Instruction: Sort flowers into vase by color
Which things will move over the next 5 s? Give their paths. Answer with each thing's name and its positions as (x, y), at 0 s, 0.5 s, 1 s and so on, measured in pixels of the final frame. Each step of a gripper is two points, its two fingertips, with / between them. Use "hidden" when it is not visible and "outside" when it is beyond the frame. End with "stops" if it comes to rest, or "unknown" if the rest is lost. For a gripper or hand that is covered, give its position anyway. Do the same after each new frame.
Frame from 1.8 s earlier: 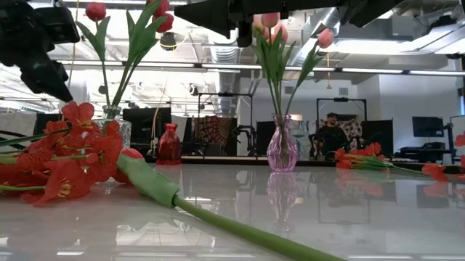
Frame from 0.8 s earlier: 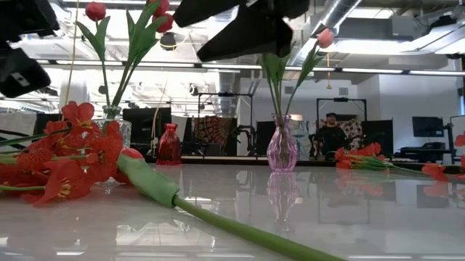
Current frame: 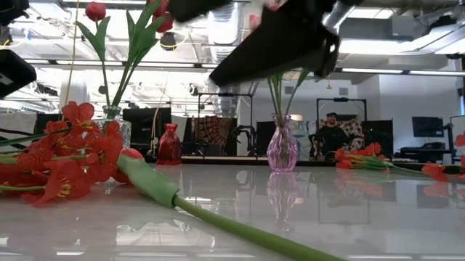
red tulip with long green stem: (190, 207) (190, 207) (190, 207) (202, 205) (226, 183) (305, 78) (301, 51) (297, 25) (301, 10) (307, 10) (283, 12)
sprig of small red flowers: (52, 158) (52, 158) (52, 158) (35, 153) (21, 149) stops
robot's right gripper: (176, 16)/(215, 80) (143, 134)/(200, 148) (159, 178)/(213, 174) (178, 244)/(219, 220) (255, 189)/(256, 189) (295, 75)/(295, 75) (264, 10)/(264, 10) outside outside outside outside

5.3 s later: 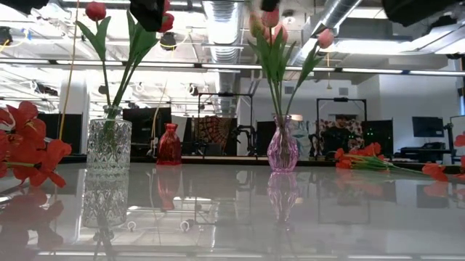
red tulip with long green stem: (256, 16) (235, 16) (224, 20) (217, 22) (214, 22) (211, 22) (212, 23) (183, 29) (109, 29) (104, 18) (104, 19)
robot's left gripper: outside outside outside outside outside outside outside outside outside (108, 18)/(108, 18) (111, 21)/(111, 21)

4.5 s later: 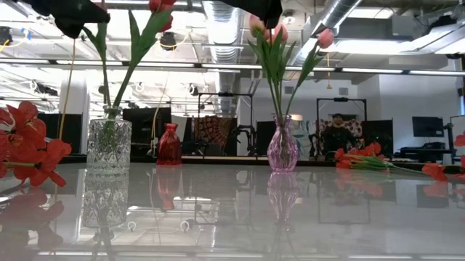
red tulip with long green stem: (104, 18) (104, 19) (104, 26) (105, 42) (105, 51) (109, 55) stops
robot's left gripper: (108, 18)/(108, 18) (111, 21)/(111, 21) (111, 29)/(111, 29) (111, 53)/(111, 53) (109, 69)/(109, 69) (110, 71)/(107, 69) (97, 61)/(86, 53) (29, 44)/(5, 20) outside outside outside

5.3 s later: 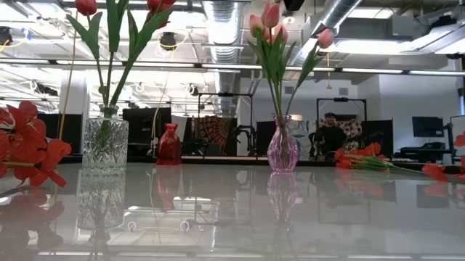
sprig of small red flowers: (19, 149) (16, 146) hidden hidden hidden hidden (167, 9) (171, 26) (176, 57) (182, 67) (182, 69)
robot's left gripper: outside outside outside outside outside outside (163, 22)/(163, 22) (169, 38)/(169, 38) (174, 71)/(174, 71) (180, 81)/(180, 81) (178, 82)/(178, 82)
robot's right gripper: outside outside outside outside outside/(226, 12) (218, 25)/(225, 50) (224, 40)/(228, 59) (243, 57)/(240, 71) (241, 75)/(242, 87) (239, 72)/(240, 84) (239, 72)/(240, 84)

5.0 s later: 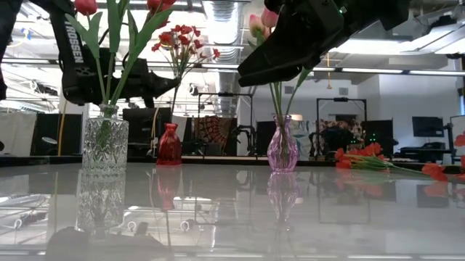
sprig of small red flowers: (182, 69) (183, 75) (185, 83) (186, 91) (187, 96) (186, 98) stops
robot's left gripper: (178, 82)/(178, 82) (179, 88)/(179, 88) (185, 98)/(185, 98) (183, 104)/(183, 104) (182, 106)/(182, 103) (177, 115)/(177, 109) (159, 112)/(163, 108) (127, 109)/(136, 108) (135, 39)/(141, 34) outside outside
robot's right gripper: (239, 72)/(240, 84) (238, 71)/(240, 83) (237, 69)/(239, 82) (237, 69)/(239, 82) (237, 69)/(239, 82) (236, 69)/(238, 82) (237, 74)/(242, 90) (265, 93)/(276, 109) (268, 78)/(280, 99) (288, 79)/(301, 100) (447, 68)/outside

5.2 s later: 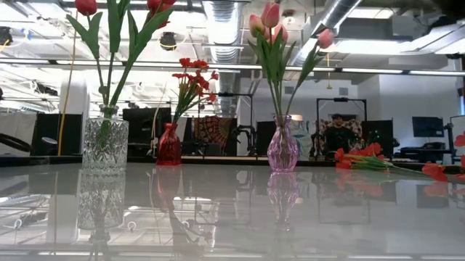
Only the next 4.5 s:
sprig of small red flowers: (455, 164) (455, 164) (454, 163) (439, 140) (378, 10) hidden hidden hidden hidden hidden
robot's right gripper: outside outside outside outside (420, 22)/(420, 26) outside outside outside outside outside

